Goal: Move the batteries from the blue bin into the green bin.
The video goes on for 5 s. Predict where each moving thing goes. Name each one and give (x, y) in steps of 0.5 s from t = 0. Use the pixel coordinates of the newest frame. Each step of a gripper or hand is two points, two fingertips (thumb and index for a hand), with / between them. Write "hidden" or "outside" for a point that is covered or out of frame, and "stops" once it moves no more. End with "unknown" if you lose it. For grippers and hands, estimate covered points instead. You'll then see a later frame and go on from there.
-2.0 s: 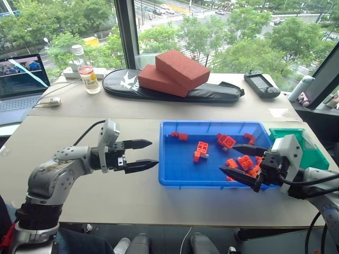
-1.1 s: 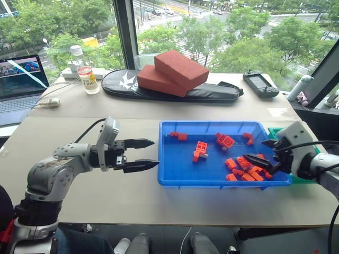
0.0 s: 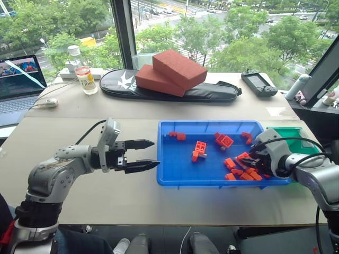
gray battery: (239, 162) (239, 162) (239, 162) (239, 162) (237, 161) (276, 119) (292, 131) hidden hidden hidden hidden
red square toy brick: (244, 160) (249, 147) (246, 146) (245, 147) (245, 147) (246, 147) (244, 146) stops
red toy brick cluster: (224, 140) (223, 140) (223, 140) (223, 140) (223, 140) (224, 140) (222, 139) (222, 139) (231, 135) (241, 130) (250, 161)
right gripper: (249, 154)/(239, 160) (251, 141)/(243, 149) (250, 145)/(237, 155) (247, 155)/(234, 165) (242, 160)/(235, 165) (275, 122)/(279, 132) (291, 125)/(287, 129) (230, 130)/(217, 142) (240, 129)/(228, 139) (249, 129)/(239, 137) (263, 154)/(249, 165)

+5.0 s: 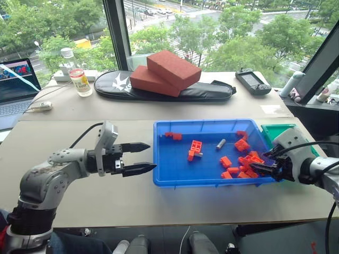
gray battery: (221, 144) (222, 145) (222, 144) (230, 140) (274, 125) (290, 156) (293, 163) hidden (292, 164) (292, 164) hidden
red square toy brick: (242, 145) hidden hidden hidden (249, 149) (249, 149) (249, 149) hidden hidden hidden hidden
small red toy brick: (191, 156) (192, 156) (192, 156) (191, 156) (192, 156) (193, 156) (193, 156) (193, 156) (193, 156) (193, 155) (210, 154)
right gripper: (263, 154)/(249, 165) (224, 130)/(210, 142) (226, 139)/(214, 147) (231, 138)/(223, 142) (270, 122)/(266, 124) (282, 125)/(278, 127) (246, 107)/(225, 119) (203, 133)/(191, 151) (191, 142)/(183, 161) (195, 144)/(186, 161) (212, 141)/(202, 155)
human hand: outside outside (3, 76)/(22, 81) (6, 90)/(26, 94) outside outside outside outside outside outside outside

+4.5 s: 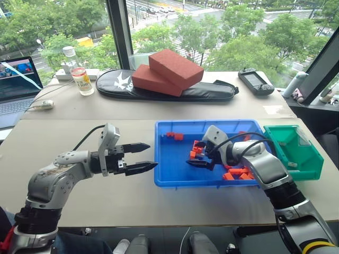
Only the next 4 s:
gray battery: (198, 155) (198, 153) (199, 152) (199, 151) (199, 151) (204, 151) (239, 98) (293, 135) (297, 162)
small red toy brick: (193, 155) (210, 154) (227, 153) (236, 152) hidden hidden (236, 151) stops
right gripper: (195, 144)/(186, 161) (212, 141)/(202, 155) (229, 138)/(218, 149) (230, 130)/(216, 142) (211, 148)/(199, 158) (210, 150)/(203, 154) (243, 102)/(238, 105) (279, 118)/(273, 120) (244, 111)/(232, 124)

